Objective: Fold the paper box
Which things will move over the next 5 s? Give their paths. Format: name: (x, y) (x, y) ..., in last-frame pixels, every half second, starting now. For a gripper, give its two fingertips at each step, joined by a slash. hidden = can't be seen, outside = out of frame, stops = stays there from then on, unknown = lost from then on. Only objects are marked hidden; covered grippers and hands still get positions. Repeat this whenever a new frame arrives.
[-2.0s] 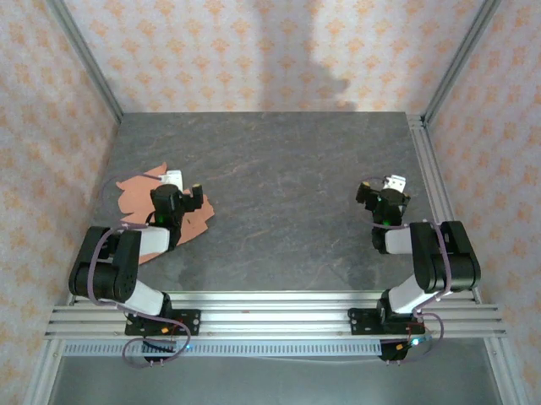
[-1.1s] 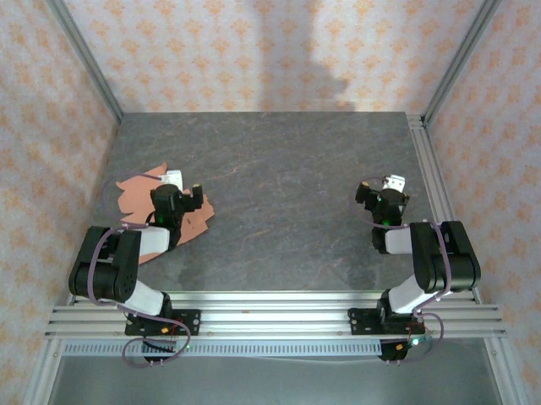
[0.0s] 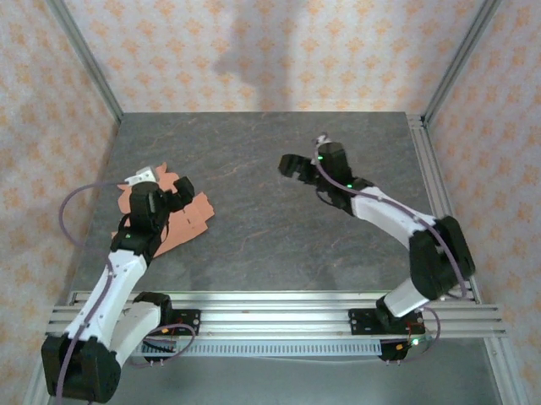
flat salmon-pink cardboard box blank: (161, 212) (161, 212) (161, 212) (162, 212) (208, 217) (244, 220) (244, 220) (243, 220) (250, 217) (252, 216) (254, 214)
robot's left gripper: (155, 194)/(183, 181) (149, 213)/(178, 199) (149, 215)/(178, 201) (152, 215)/(181, 202) (158, 218)/(186, 205) (184, 213)/(212, 204) (215, 199)/(235, 191) (211, 211)/(231, 201) (219, 214)/(240, 205) (236, 213)/(244, 211) (237, 212)/(245, 209)
robot's right gripper: (284, 161)/(308, 167) (220, 189)/(231, 190) (206, 198)/(212, 199) (208, 204)/(208, 204) (254, 196)/(254, 196) (278, 189)/(293, 179) (269, 217)/(286, 214) (267, 204)/(283, 207) (271, 189)/(289, 191) (291, 201)/(308, 207) (288, 206)/(301, 212)

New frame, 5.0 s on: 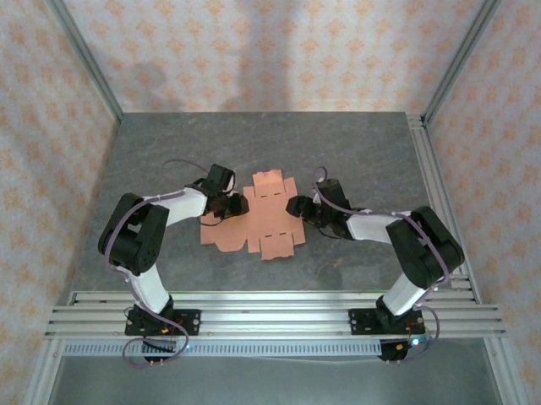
flat salmon-pink cardboard box blank: (254, 214) (255, 214) (269, 213) (280, 213) (284, 214) (281, 213) (277, 212) (272, 214) (269, 214) (270, 212) (272, 209)
robot's left gripper: (237, 211)/(245, 209) (237, 211)/(246, 208) (220, 208)/(245, 201) (214, 211)/(239, 203) stops
robot's right gripper: (288, 206)/(301, 212) (294, 210)/(294, 210) (309, 206)/(309, 206) (321, 208)/(321, 208) (322, 212)/(323, 212) (318, 208)/(318, 208) (314, 207)/(314, 207) (310, 205)/(310, 205) (307, 202)/(307, 202) (307, 200)/(307, 200) (307, 197)/(307, 197)

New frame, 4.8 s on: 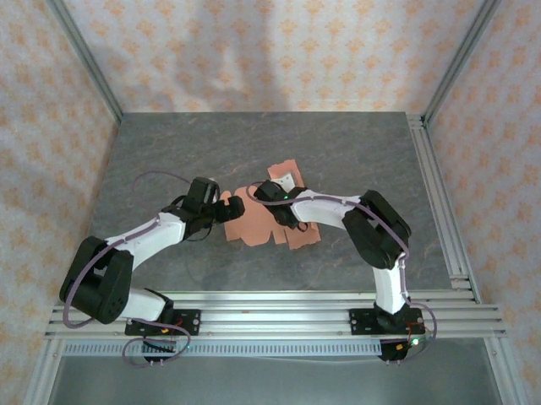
robot's left gripper: (214, 214)/(239, 206) (214, 212)/(240, 204) (212, 212)/(237, 204) (213, 214)/(238, 205) (225, 202)/(250, 194) (235, 191)/(259, 184) (233, 194)/(258, 188) (235, 181)/(261, 179) (243, 179)/(267, 180) (248, 183)/(271, 183) (251, 184)/(272, 184)
robot's right gripper: (306, 198)/(306, 198) (302, 196)/(303, 196) (305, 199)/(305, 199) (303, 201)/(307, 198) (300, 195)/(321, 190) (303, 204)/(316, 201) (310, 204)/(310, 204) (309, 200)/(310, 200) (306, 200)/(307, 200) stops

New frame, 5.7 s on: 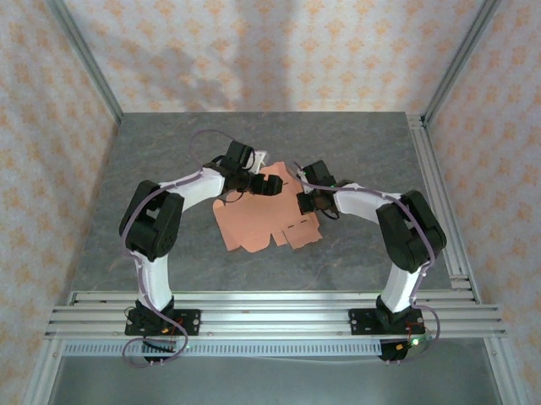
robot's left gripper: (260, 185)/(280, 187) (262, 189)/(281, 191) (262, 196)/(280, 197) (254, 188)/(276, 189) (236, 186)/(260, 183) (235, 186)/(259, 183) (252, 185)/(266, 184) (261, 192)/(275, 189) (262, 186)/(277, 182) (252, 177)/(271, 174) (240, 177)/(261, 173)

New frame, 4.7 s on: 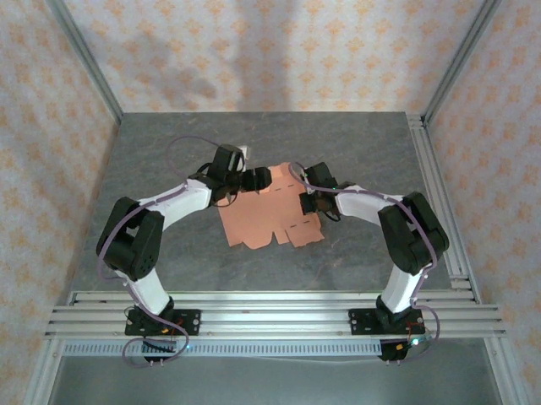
flat salmon-pink cardboard box blank: (270, 209) (271, 214) (273, 210) (275, 207) (277, 205) (278, 209) (280, 209) (281, 210) (280, 211) stops
robot's left gripper: (249, 180)/(269, 177) (229, 173)/(251, 168) (214, 169)/(237, 162) (211, 167)/(233, 159) (212, 161)/(234, 153) (221, 163)/(241, 155) (231, 173)/(248, 166) (233, 177)/(250, 171) (231, 181)/(247, 175) (224, 169)/(240, 165) (249, 165)/(259, 163)
robot's right gripper: (309, 201)/(309, 201) (306, 200)/(306, 200) (305, 187)/(305, 187) (298, 182)/(298, 182) (295, 177)/(295, 177) (293, 182)/(293, 182) stops

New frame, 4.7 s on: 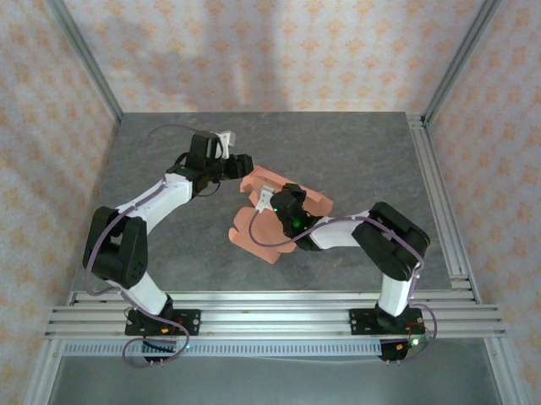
flat salmon-pink cardboard box blank: (276, 213) (276, 213) (276, 213) (277, 212) (278, 212) (278, 212) (276, 210) (268, 206) (258, 220) stops
robot's left gripper: (240, 165)/(251, 163) (257, 176)/(267, 174) (264, 177)/(273, 173) (256, 165)/(272, 162) (264, 176)/(276, 172) (262, 175)/(273, 171) (216, 160)/(240, 154) (205, 165)/(229, 158) (204, 166)/(228, 160) (205, 168)/(230, 161) (207, 170)/(231, 164)
robot's right gripper: (290, 185)/(290, 184) (290, 183)/(290, 183) (290, 184)/(290, 183) (291, 185)/(291, 185) (292, 185)/(292, 185) (292, 183)/(292, 183) (290, 183)/(290, 183) (291, 181)/(292, 181) (287, 198)/(290, 196) (291, 200)/(301, 195) (291, 202)/(295, 200)

